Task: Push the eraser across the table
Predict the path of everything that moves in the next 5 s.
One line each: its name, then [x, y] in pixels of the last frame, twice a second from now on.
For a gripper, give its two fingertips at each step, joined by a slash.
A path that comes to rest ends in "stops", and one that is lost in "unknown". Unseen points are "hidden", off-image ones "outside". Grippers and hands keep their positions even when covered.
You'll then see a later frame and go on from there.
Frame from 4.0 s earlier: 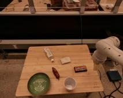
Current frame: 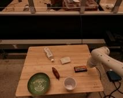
eraser in black and orange sleeve: [81, 69] [81, 69] [81, 69] [80, 69] [80, 68] [79, 68] [79, 67] [78, 67] [78, 67] [77, 66] [77, 66]
robot's right gripper: [87, 68]/[86, 65] [86, 68]/[85, 65] [86, 68]/[85, 65] [88, 67]/[87, 64] [89, 72]/[88, 69] [88, 74]/[87, 71] [87, 75]/[86, 71] [86, 74]/[84, 70] [84, 73]/[83, 70] [83, 72]/[82, 69] [81, 71]/[80, 68]

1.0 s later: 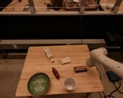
eraser in black and orange sleeve: [81, 69] [80, 69] [80, 68] [79, 68] [79, 67] [78, 67] [78, 67] [77, 66] [77, 66] [76, 65] [76, 65]
robot's right gripper: [86, 68]/[85, 65] [88, 67]/[87, 64] [89, 72]/[88, 69] [88, 74]/[87, 71] [87, 75]/[86, 71] [86, 74]/[84, 70] [84, 73]/[83, 70] [83, 72]/[82, 69] [81, 71]/[80, 68] [79, 71]/[78, 68] [77, 70]/[76, 67]

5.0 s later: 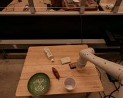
eraser in black and orange sleeve: [76, 65] [75, 65] [75, 64] [74, 64] [74, 63] [74, 63] [73, 62] [73, 62] [72, 61] [72, 61] [72, 60]
white rectangular sponge: [66, 60] [65, 60] [65, 60] [65, 59] [65, 59] [64, 59] [64, 58] [64, 58] [64, 57] stops
robot's right gripper: [77, 70]/[76, 67] [75, 69]/[74, 66] [74, 68]/[73, 66] [72, 68]/[72, 65] [71, 67]/[70, 64] [70, 66]/[69, 64] [70, 66]/[69, 63] [69, 65]/[69, 63] stops

